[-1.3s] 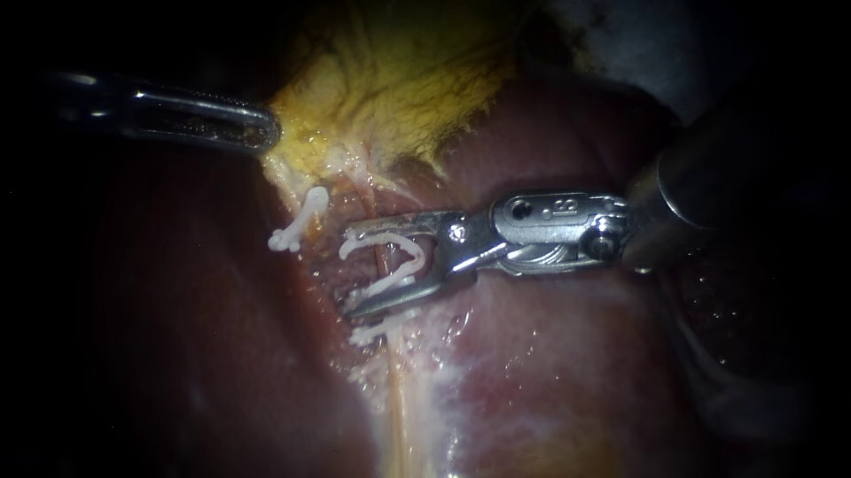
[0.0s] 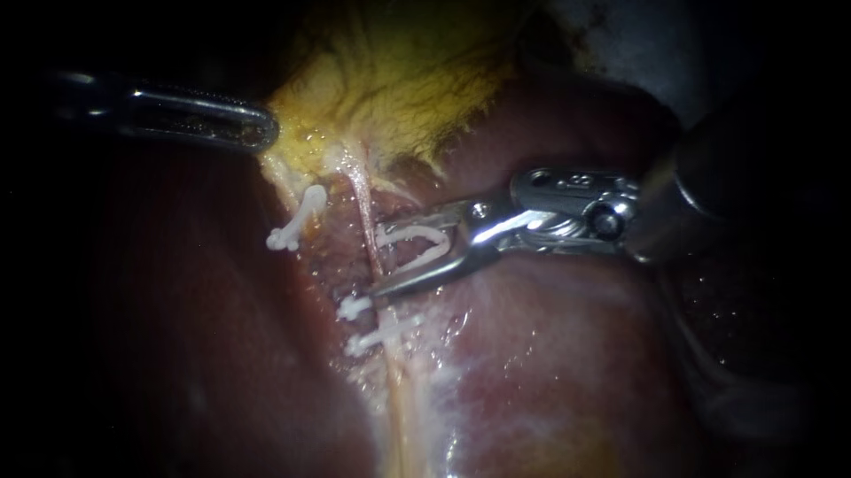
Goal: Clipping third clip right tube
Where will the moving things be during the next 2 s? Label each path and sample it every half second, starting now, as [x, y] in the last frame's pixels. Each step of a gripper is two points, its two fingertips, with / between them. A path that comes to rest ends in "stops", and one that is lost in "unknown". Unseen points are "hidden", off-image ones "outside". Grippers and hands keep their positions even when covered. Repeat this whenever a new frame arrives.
white surgical clip: [411, 255] [372, 262] [362, 240] [355, 233] [350, 227]
right gripper: [376, 230]/[367, 295] [326, 243]/[334, 297] [311, 226]/[320, 271] [305, 226]/[311, 256] [299, 227]/[303, 244]

